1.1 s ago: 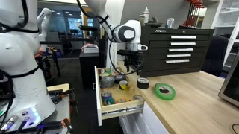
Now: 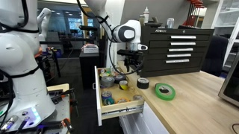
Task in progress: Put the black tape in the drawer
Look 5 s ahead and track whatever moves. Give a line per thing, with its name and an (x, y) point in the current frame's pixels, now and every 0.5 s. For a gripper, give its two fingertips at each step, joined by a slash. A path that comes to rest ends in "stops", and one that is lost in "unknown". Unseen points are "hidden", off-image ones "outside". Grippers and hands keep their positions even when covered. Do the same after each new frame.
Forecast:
black tape roll: (143, 83) (143, 83) (143, 83) (143, 83) (142, 83) (140, 81) (131, 76) (127, 77) (127, 82) (128, 86) (125, 89)
gripper: (139, 75)/(129, 72) (139, 74)/(130, 72) (142, 79)/(131, 77) (143, 81)/(134, 80) (142, 83)/(138, 82) (137, 81)/(136, 81) (126, 73)/(125, 73) (116, 78)/(115, 78) (117, 83)/(116, 83) (124, 86)/(123, 86) (124, 88)/(123, 87)

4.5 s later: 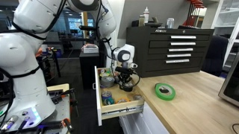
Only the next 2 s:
black tape roll: (128, 87) (125, 89) (121, 92) (119, 94) (119, 94)
gripper: (124, 86)/(123, 86) (123, 88)/(123, 88) (121, 91)/(118, 90) (121, 90)/(114, 87) (122, 86)/(112, 83)

